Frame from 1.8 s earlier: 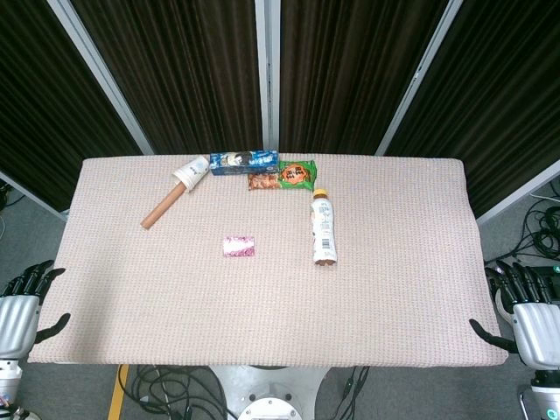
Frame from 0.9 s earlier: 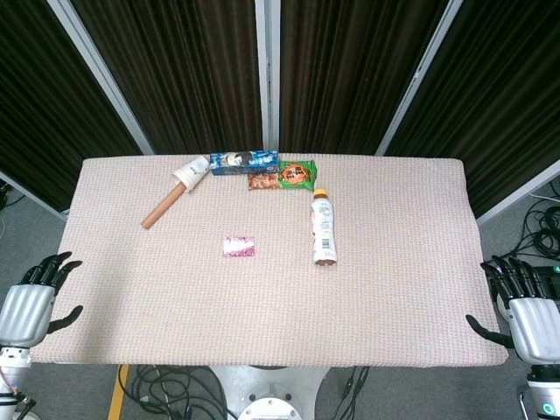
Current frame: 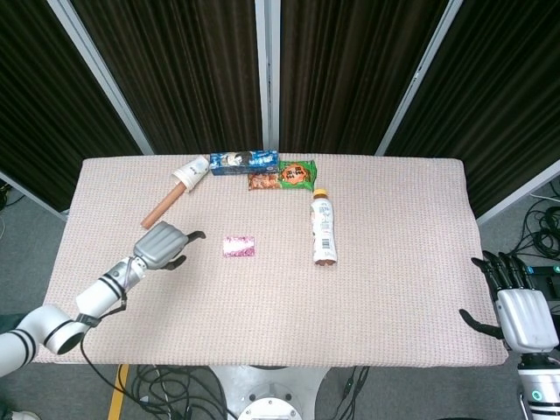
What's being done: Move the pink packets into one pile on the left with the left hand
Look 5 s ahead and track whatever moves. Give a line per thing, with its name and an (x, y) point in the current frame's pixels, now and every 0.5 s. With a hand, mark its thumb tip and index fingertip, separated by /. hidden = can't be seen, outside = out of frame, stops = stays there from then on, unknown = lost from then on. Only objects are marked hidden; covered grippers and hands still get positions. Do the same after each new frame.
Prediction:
pink patterned packet: (239, 247) (239, 247) (239, 247) (239, 251) (240, 266) (241, 274) stops
pink patterned packet: (239, 247) (239, 247) (239, 247) (239, 248) (240, 253) (240, 255) (239, 255) (226, 255) (208, 255) stops
left robot hand: (185, 256)/(205, 237) (208, 256)/(227, 239) (220, 255)/(237, 239) (222, 260)/(239, 244) (223, 273)/(241, 261) (225, 274)/(244, 257) (227, 271)/(247, 253) (218, 269)/(235, 252) (200, 269)/(216, 251) (206, 265)/(223, 243) (220, 261)/(236, 235)

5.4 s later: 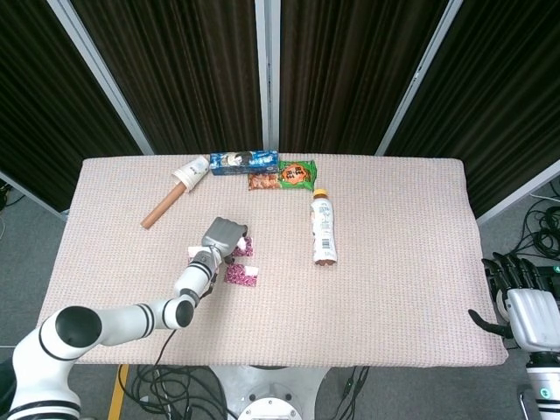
pink patterned packet: (237, 247) (237, 247) (237, 247) (237, 246) (225, 243) (206, 247) (200, 253) stops
left robot hand: (233, 260)/(245, 234) (234, 260)/(245, 235) (234, 261)/(244, 235) (233, 257)/(244, 234) (220, 254)/(230, 231) (201, 259)/(209, 235) (195, 265)/(203, 241) (198, 268)/(206, 242) (200, 269)/(207, 242) (200, 269)/(208, 242) (213, 273)/(223, 242)

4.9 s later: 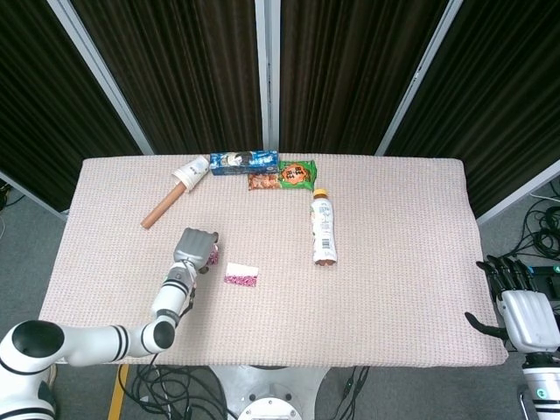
pink patterned packet: (242, 275) (242, 275) (242, 275) (241, 275) (235, 269) (219, 258) (201, 255) stops
left robot hand: (207, 270)/(217, 238) (232, 285)/(245, 256) (234, 287)/(245, 261) (235, 287)/(247, 262) (229, 281)/(239, 255) (212, 270)/(221, 245) (194, 267)/(201, 241) (194, 268)/(200, 242) (197, 268)/(203, 241) (182, 247)/(185, 214) (120, 254)/(120, 218)

